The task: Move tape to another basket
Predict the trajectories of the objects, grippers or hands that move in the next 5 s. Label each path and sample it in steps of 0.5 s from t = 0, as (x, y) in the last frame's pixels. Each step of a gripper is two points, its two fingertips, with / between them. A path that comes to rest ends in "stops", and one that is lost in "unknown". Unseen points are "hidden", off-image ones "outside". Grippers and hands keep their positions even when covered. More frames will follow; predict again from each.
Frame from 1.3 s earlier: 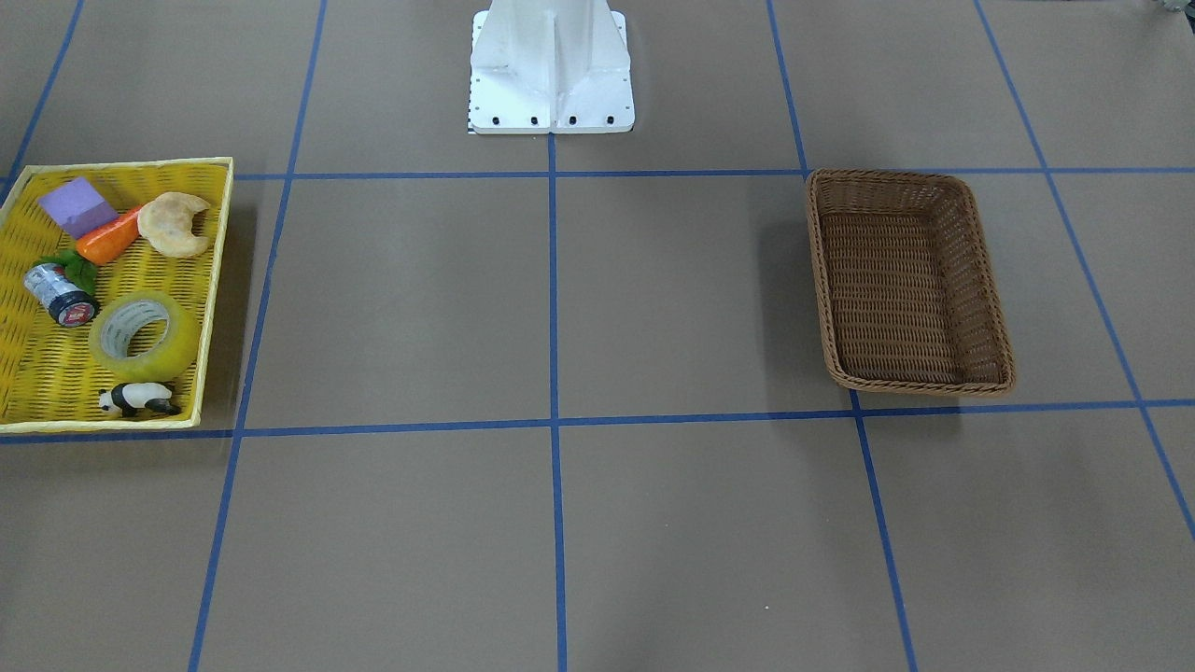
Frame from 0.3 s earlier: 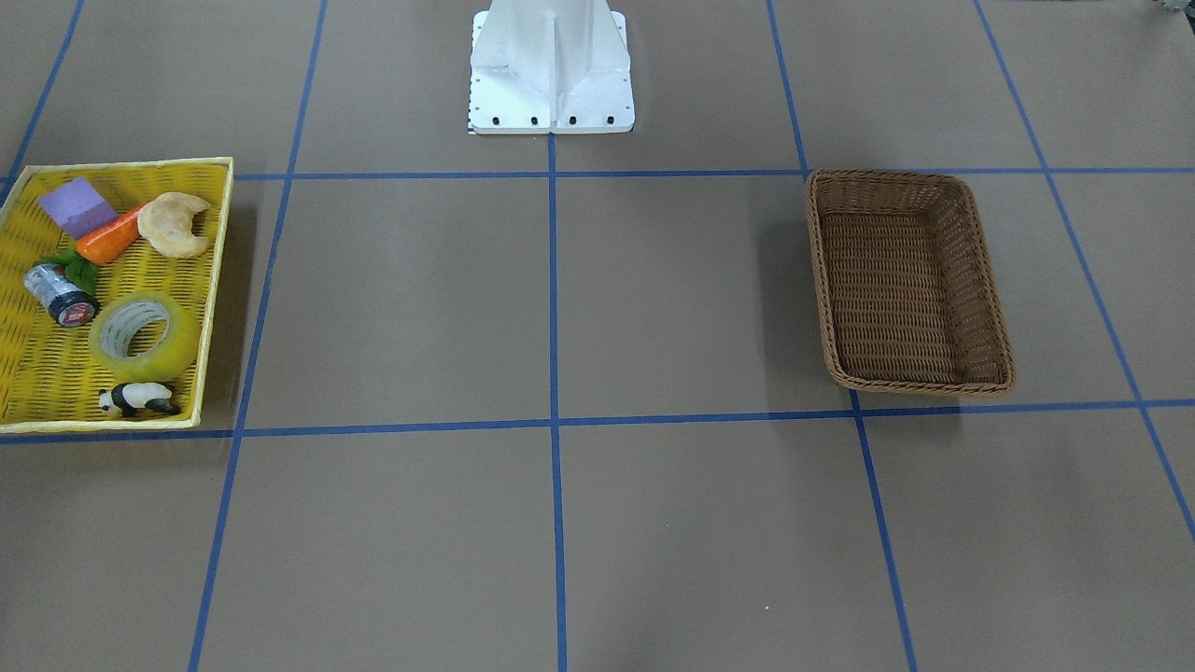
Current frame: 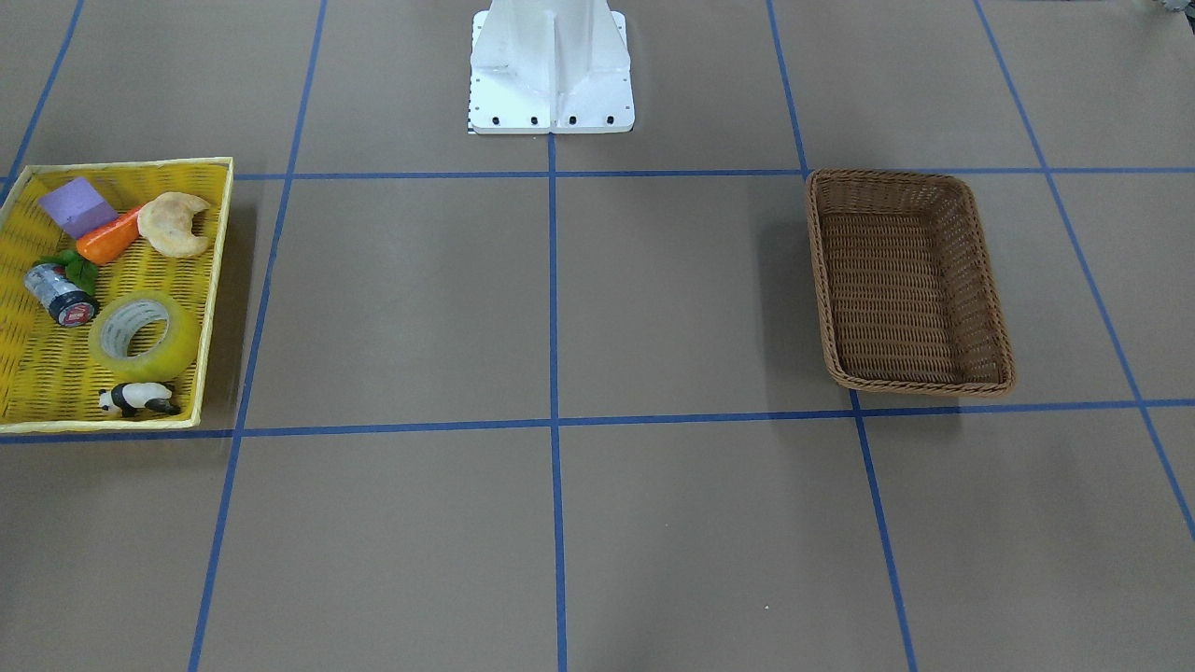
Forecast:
yellow tape roll: (144, 336) (144, 336) (144, 336) (144, 336) (148, 333) (151, 331) (144, 339) (136, 349) (211, 355) (348, 359) (467, 356)
robot's left gripper: outside outside outside outside outside outside outside outside outside outside (1144, 326)/(1062, 303)
robot's right gripper: outside outside (79, 326)/(4, 363) (120, 317)/(53, 353) (135, 321)/(73, 355) (135, 341)/(119, 351) (118, 345)/(102, 354) (104, 363)/(86, 373) (191, 388)/(172, 399) (336, 387)/(318, 396) (453, 367)/(434, 376)

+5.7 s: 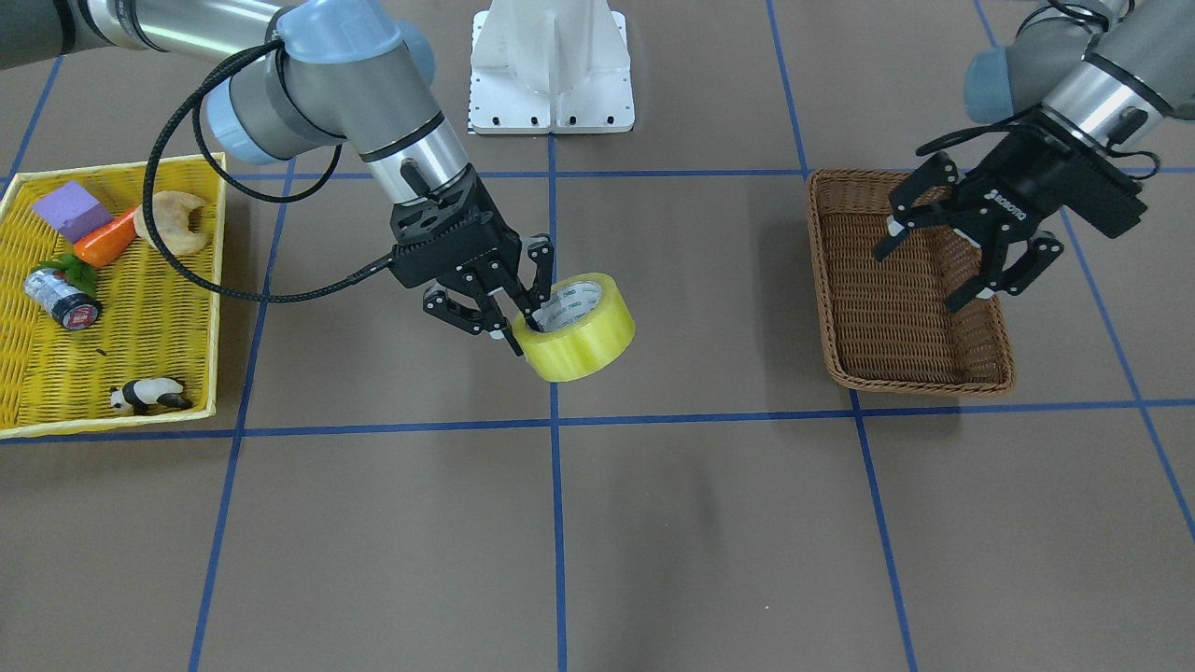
yellow tape roll: (573, 327) (607, 301) (641, 276) (663, 260) (667, 257) (671, 254) (674, 256) (690, 252) (735, 248) (801, 245) (852, 245)
robot's left gripper: (893, 297)/(827, 241) (771, 267)/(712, 203) (744, 269)/(687, 205) (738, 283)/(684, 220) (721, 278)/(670, 217) (701, 268)/(670, 231) (705, 271)/(674, 235) (713, 266)/(682, 235) (765, 264)/(739, 240) (847, 249)/(828, 229) (901, 236)/(886, 217)
robot's right gripper: (567, 329)/(550, 338) (607, 305)/(590, 314) (625, 288)/(608, 298) (639, 273)/(623, 284) (643, 270)/(626, 281) (654, 256)/(619, 280) (649, 217)/(582, 266) (531, 299)/(455, 335) (306, 381)/(213, 411) (103, 396)/outside outside

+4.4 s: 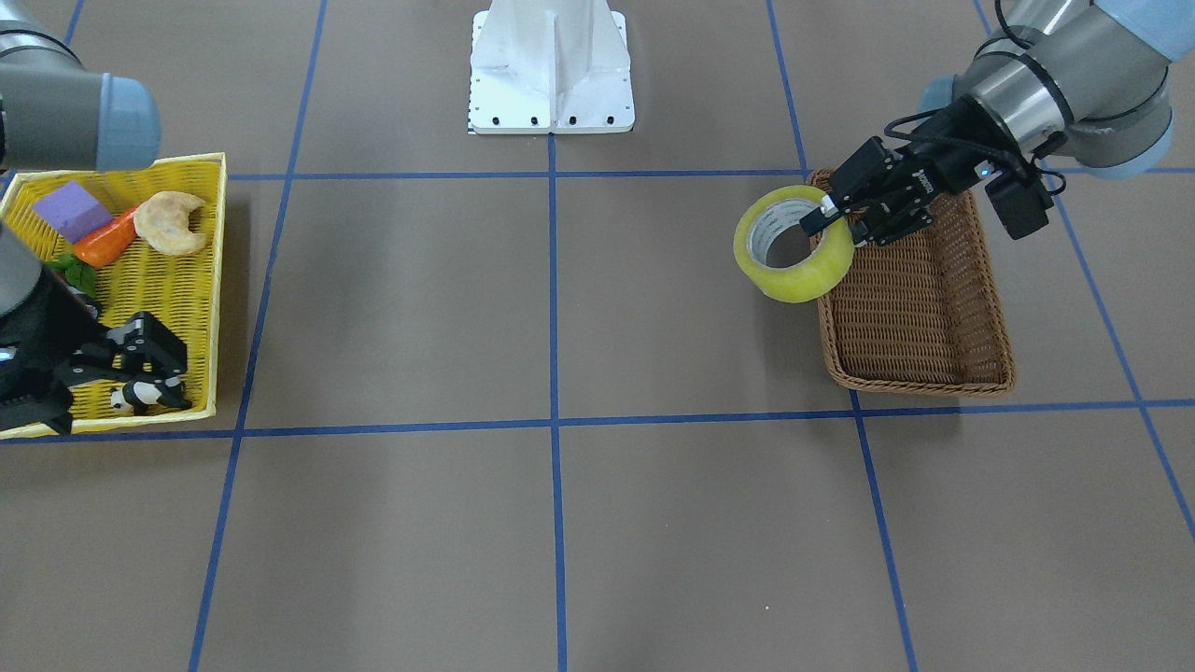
yellow tape roll: (794, 245) (845, 245) (897, 246) (917, 256) (925, 270) (932, 284) (942, 287) stops
robot's left gripper: (837, 251)/(817, 231) (896, 236)/(881, 218) (932, 252)/(920, 235) (944, 267)/(932, 252) (951, 277)/(938, 261) (978, 280)/(955, 252) (1060, 277)/(1039, 247) (1187, 304)/(1142, 269) outside outside outside
robot's right gripper: (131, 397)/(29, 425) outside outside outside outside outside outside outside outside outside outside

